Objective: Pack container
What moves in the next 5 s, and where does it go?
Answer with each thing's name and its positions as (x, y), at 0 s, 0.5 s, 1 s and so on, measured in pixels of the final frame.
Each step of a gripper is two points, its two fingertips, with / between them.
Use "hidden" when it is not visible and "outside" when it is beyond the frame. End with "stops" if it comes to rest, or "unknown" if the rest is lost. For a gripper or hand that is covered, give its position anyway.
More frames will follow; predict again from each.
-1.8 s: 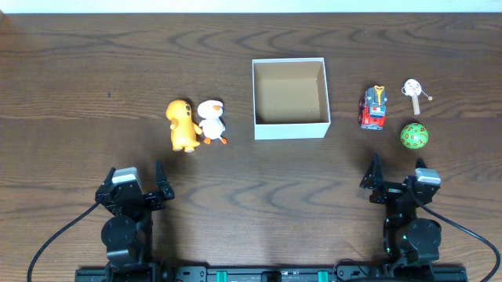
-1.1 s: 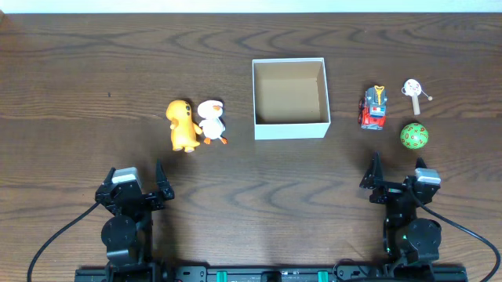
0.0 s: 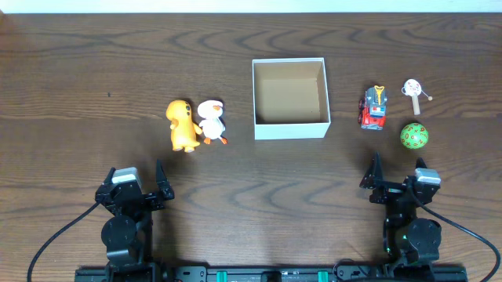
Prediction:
red toy fire truck: (373, 108) (373, 108) (373, 108) (373, 108) (373, 108) (373, 108) (373, 108) (368, 104) (363, 100) (361, 114) (357, 168)
robot's right gripper: (375, 153)/(417, 159) (376, 152)/(418, 159) (389, 141)/(434, 150) (387, 88)/(436, 91) (367, 87)/(408, 88) (393, 84)/(432, 97) (398, 91)/(431, 105) (379, 96)/(409, 108) (377, 68)/(407, 79) (373, 73)/(395, 88) (358, 82)/(380, 95)

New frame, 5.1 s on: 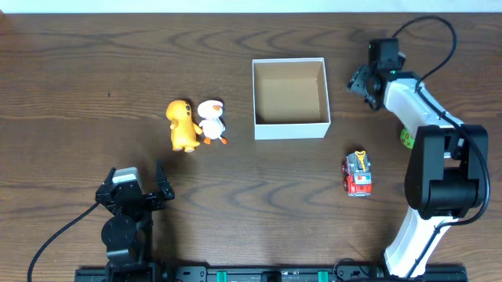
red toy fire truck: (358, 174) (358, 174) (358, 174) (358, 174) (358, 174) (358, 174) (358, 174) (358, 173) (360, 162) (366, 112) (347, 65)
robot's right gripper: (359, 78)/(382, 90) (359, 71)/(394, 75) (331, 130)/(371, 127) (331, 153)/(372, 150) (336, 173)/(377, 172) (338, 182)/(376, 186) (343, 171)/(370, 175) (347, 170)/(366, 173) (347, 167)/(367, 169) (358, 113)/(379, 115) (341, 51)/(361, 54)

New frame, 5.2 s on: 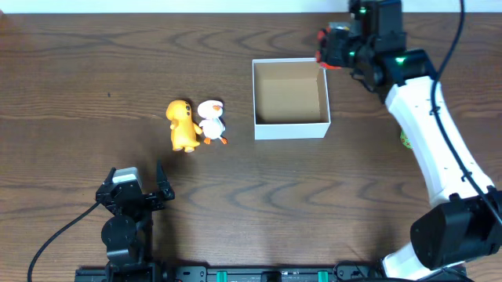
red toy fire truck: (332, 48) (305, 66) (302, 79) (305, 80) (304, 82) (302, 86) (300, 90) stops
robot's right gripper: (320, 40)/(340, 43) (296, 62)/(314, 63) (291, 76)/(309, 77) (297, 77)/(315, 78) (295, 79)/(313, 80) (290, 75)/(317, 76) (290, 59)/(311, 58) (283, 67)/(288, 66) (277, 81)/(277, 81) (279, 93)/(279, 93) (289, 96)/(289, 96)

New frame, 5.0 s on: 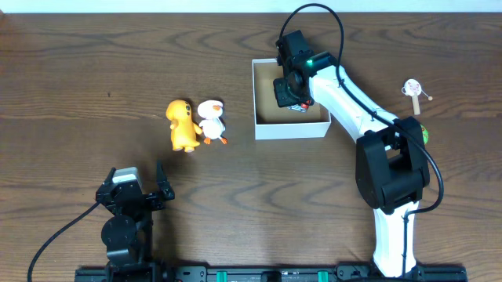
robot's right gripper: (289, 96)/(289, 96) (294, 84)/(294, 84) (291, 75)/(291, 75) (351, 66)/(378, 70) (386, 104)/(420, 110) (394, 109)/(428, 115) (411, 88)/(444, 91) (397, 111)/(424, 112) (402, 113)/(430, 115) (407, 108)/(435, 111) (415, 107)/(424, 108)

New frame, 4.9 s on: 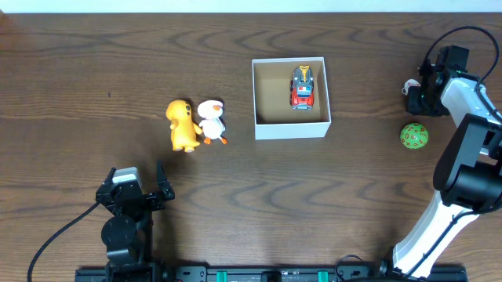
white rattle drum: (414, 93) (413, 74) (404, 27) (314, 48) (285, 92) (293, 99) (299, 100) (297, 124) stops
robot's right gripper: (415, 107)/(425, 108) (418, 108)/(421, 108) (410, 45)/(414, 45) (313, 64)/(315, 62) (303, 103)/(305, 101) (313, 108)/(314, 106) (318, 109)/(320, 104) (316, 106)/(322, 96) (379, 91)/(411, 90) (423, 105)/(455, 119) (409, 121)/(435, 135)

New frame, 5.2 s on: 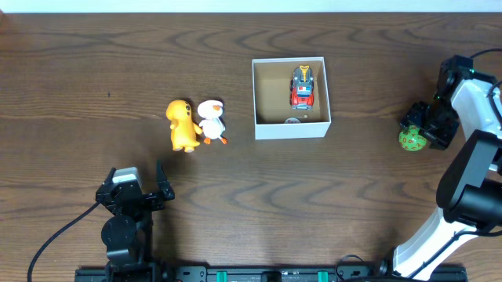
green patterned ball: (413, 138) (413, 139) (347, 35) (326, 63) (309, 86) (311, 92) (313, 99) (315, 103) (315, 104) (314, 108) (312, 116)
robot's right gripper: (406, 132)/(430, 147) (410, 133)/(414, 135) (337, 38)/(341, 36) (306, 69)/(309, 67) (305, 94)/(308, 91) (310, 103)/(314, 101) (308, 106)/(320, 98) (306, 108)/(323, 97) stops

